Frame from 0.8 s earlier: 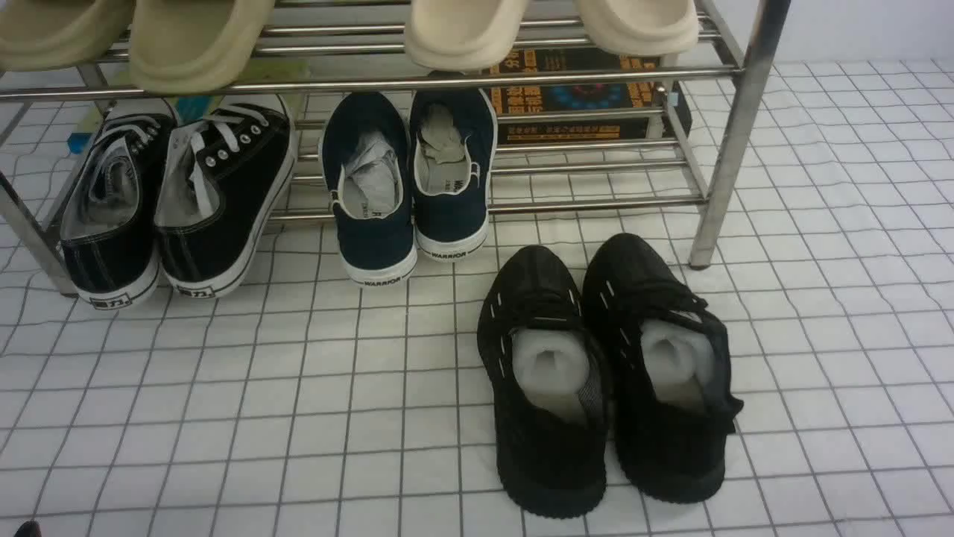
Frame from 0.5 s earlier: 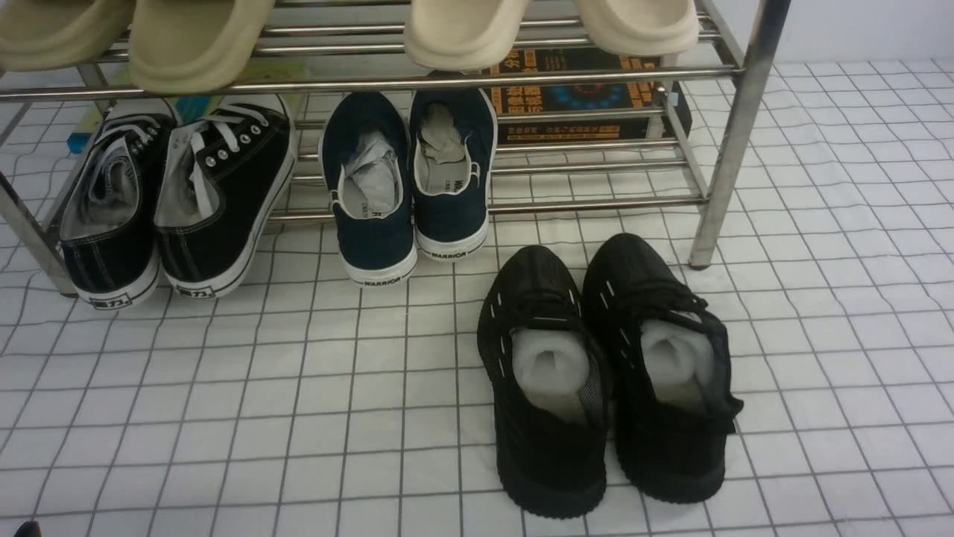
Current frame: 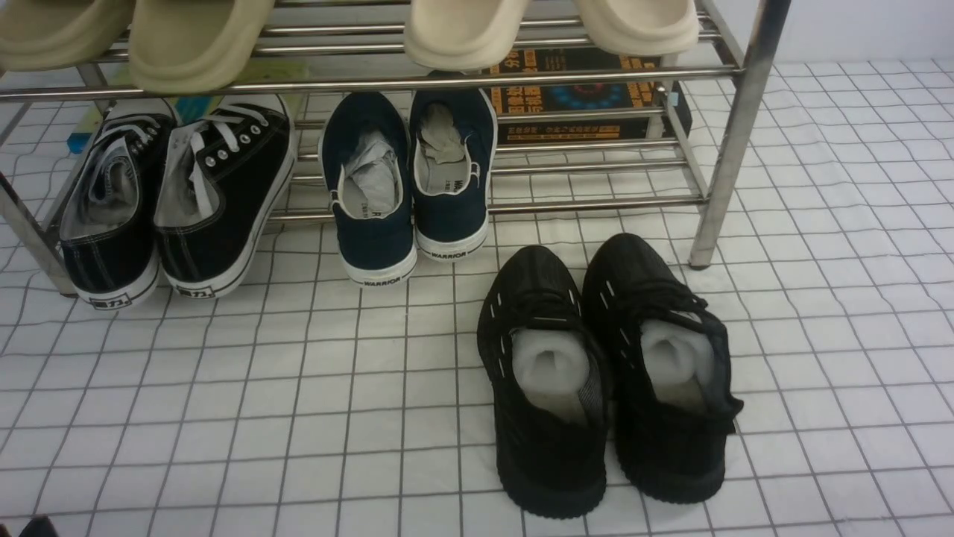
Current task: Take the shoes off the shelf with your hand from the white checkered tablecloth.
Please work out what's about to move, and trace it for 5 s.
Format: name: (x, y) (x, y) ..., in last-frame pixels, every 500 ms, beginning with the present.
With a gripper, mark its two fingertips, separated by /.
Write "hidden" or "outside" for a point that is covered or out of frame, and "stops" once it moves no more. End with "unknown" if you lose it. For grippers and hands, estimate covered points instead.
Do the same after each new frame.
black canvas sneaker with white laces: (115, 204) (115, 204) (115, 204) (115, 204) (115, 204) (115, 205) (101, 229) (77, 296) (71, 391) (60, 408) (57, 407)
robot's left gripper: outside (75, 521)/(79, 497) outside outside (6, 210)/(30, 196) (33, 228)/(79, 201) (75, 246)/(81, 243) (21, 336)/(25, 335) (19, 440)/(24, 438) outside (54, 243)/(104, 228)

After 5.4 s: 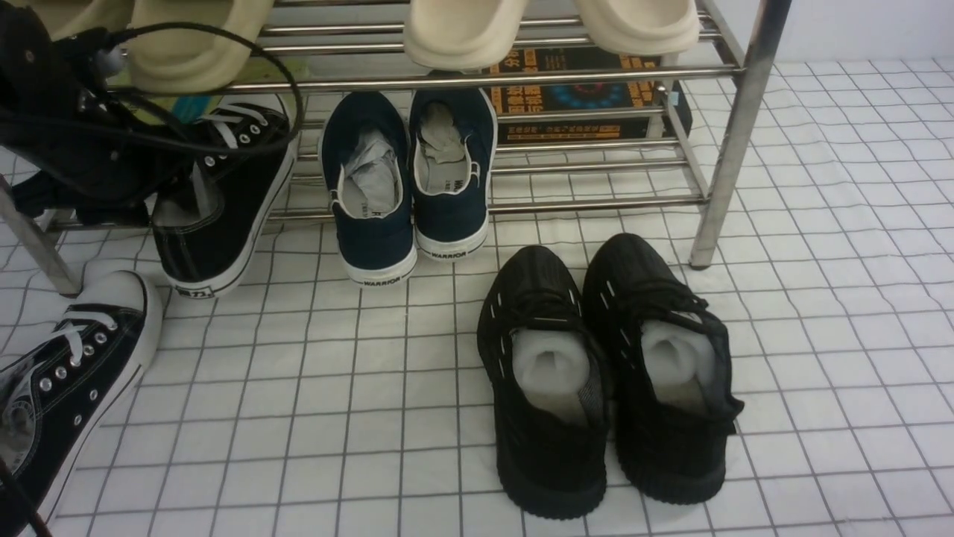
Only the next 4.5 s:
black canvas sneaker with white laces: (224, 195) (216, 200) (179, 309) (181, 386) (185, 401) stops
robot's left gripper: (151, 215)/(193, 201) (174, 253)/(178, 252) (112, 366)/(115, 365) (118, 426)/(121, 425) (46, 414)/(94, 406) (64, 503)/(64, 503) (20, 479)/(22, 478) (22, 518)/(26, 518) outside outside

